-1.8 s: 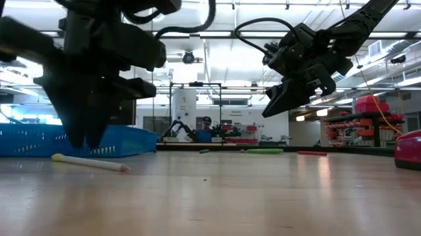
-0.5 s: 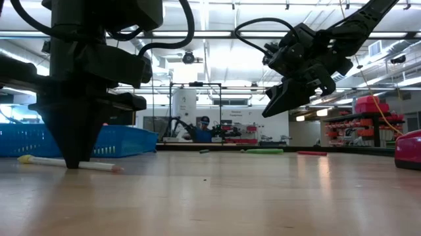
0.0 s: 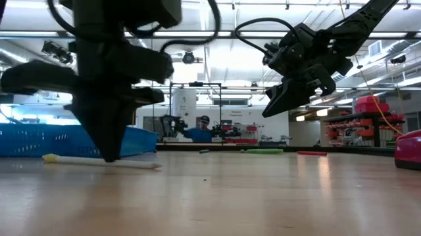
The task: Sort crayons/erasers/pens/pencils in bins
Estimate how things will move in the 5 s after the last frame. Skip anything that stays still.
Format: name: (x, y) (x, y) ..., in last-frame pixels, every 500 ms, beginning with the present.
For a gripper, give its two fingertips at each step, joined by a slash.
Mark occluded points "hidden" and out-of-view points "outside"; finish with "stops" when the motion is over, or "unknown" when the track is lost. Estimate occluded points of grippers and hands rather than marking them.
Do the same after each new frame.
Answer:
white pencil with yellow eraser cap: (102, 163) (101, 162) (100, 162) (99, 162) (99, 162) (99, 162) (100, 162) (101, 162) (101, 162) (105, 161) (91, 130)
robot's left gripper: (111, 162)/(110, 162) (100, 139)/(100, 139) (33, 160)/(22, 161) (50, 149)/(26, 151) (57, 168)/(34, 174) (32, 161)/(13, 165) (45, 159)/(29, 163) (69, 158)/(48, 166) (54, 167)/(39, 171) (49, 165)/(45, 166) (41, 127)/(36, 127)

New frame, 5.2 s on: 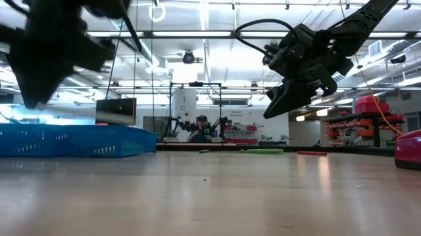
white pencil with yellow eraser cap: (83, 114) (76, 92) (74, 106) (68, 112) (62, 118) (57, 122) (53, 122) (53, 123) (53, 123) (58, 123) (59, 123)
robot's left gripper: (35, 108)/(30, 108) (39, 101)/(37, 101) (38, 118)/(39, 119) (38, 119)/(40, 120) (39, 119)/(45, 121) (57, 108)/(58, 109) (74, 77)/(61, 74) (68, 106)/(47, 110) (76, 123)/(62, 130) (82, 114)/(78, 117) (77, 102)/(77, 103)

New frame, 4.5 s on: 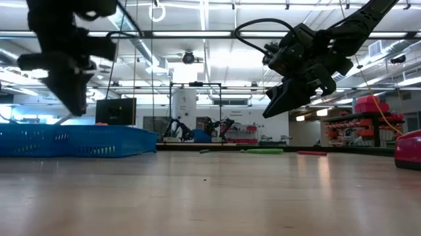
robot's left gripper: (82, 114)/(78, 117) (77, 102)/(77, 103) (95, 57)/(95, 57) (94, 10)/(94, 10) (107, 6)/(108, 5) outside (130, 12)/(130, 12) (111, 14)/(111, 14) (138, 27)/(138, 27) (136, 42)/(136, 43) (137, 38)/(138, 39)
robot's right gripper: (267, 114)/(264, 115) (268, 114)/(264, 115) (268, 114)/(264, 115) (242, 55)/(238, 59) outside/(211, 3) (165, 51)/(164, 53) (222, 131)/(221, 132) (265, 138)/(266, 137) (302, 147)/(304, 146) (309, 152)/(311, 150) (317, 158)/(319, 158)

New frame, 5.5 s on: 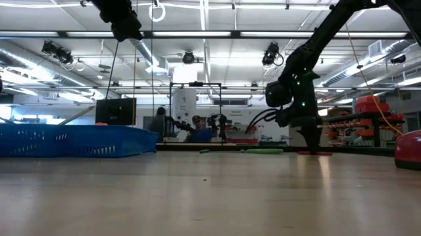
red crayon: (315, 153) (272, 128) (205, 108) (215, 76) (223, 51) (215, 34) (210, 31) (210, 31) (210, 33) stops
robot's left gripper: (141, 37)/(142, 38) (141, 38)/(142, 38) (141, 38)/(141, 38) (168, 43)/(170, 45) (185, 33)/(187, 32) (179, 26)/(180, 22) (201, 20)/(202, 16) (205, 15)/(206, 12) (212, 18)/(213, 14) (212, 18)/(213, 16) (213, 21)/(214, 20)
robot's right gripper: (314, 157)/(314, 157) (274, 129)/(274, 129) (205, 109)/(206, 109) (202, 84)/(202, 84) (223, 48)/(223, 49) (213, 32)/(213, 33) (209, 30)/(209, 31) (209, 29)/(209, 29) (207, 28)/(207, 28) (208, 33)/(207, 33) (208, 32)/(207, 32)

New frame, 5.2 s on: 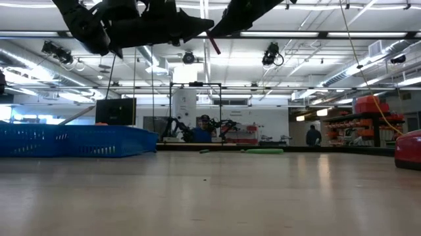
red crayon: (210, 36) (177, 56) (143, 75) hidden hidden hidden hidden hidden hidden hidden hidden
robot's left gripper: (213, 27)/(213, 26) (194, 45)/(194, 45) (150, 70)/(152, 70) (113, 98)/(114, 99) (106, 120)/(108, 121) (107, 121)/(109, 122) (107, 117)/(111, 119) (127, 105)/(131, 106) (115, 123)/(117, 124) (111, 125)/(112, 126) (111, 130)/(111, 130)
robot's right gripper: (208, 33)/(208, 33) (219, 44)/(217, 46) (233, 95)/(230, 96) (231, 103)/(229, 103) (231, 102)/(229, 103) (231, 102)/(229, 103) (228, 100)/(226, 100) (216, 88)/(216, 88) stops

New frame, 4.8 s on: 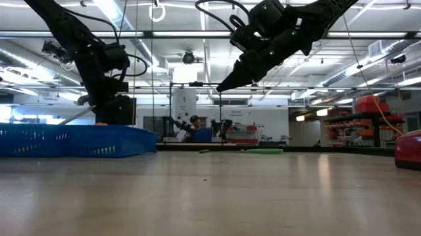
robot's left gripper: (113, 127)/(114, 127) (115, 128)/(116, 128) (107, 125)/(108, 125) (108, 124)/(109, 124) (134, 91)/(135, 91) (132, 87)/(133, 87) (132, 87)/(133, 87) (132, 87)/(133, 87) (147, 90)/(148, 89) (179, 125)/(179, 126) (197, 142)/(197, 142)
robot's right gripper: (217, 89)/(217, 89) (217, 90)/(217, 90) (218, 90)/(218, 91) (218, 90)/(218, 91) (203, 103)/(202, 100) (201, 134)/(198, 130) (206, 142)/(202, 138) (197, 97)/(196, 95) (203, 86)/(203, 84) (232, 72)/(232, 73) (230, 59)/(229, 60)

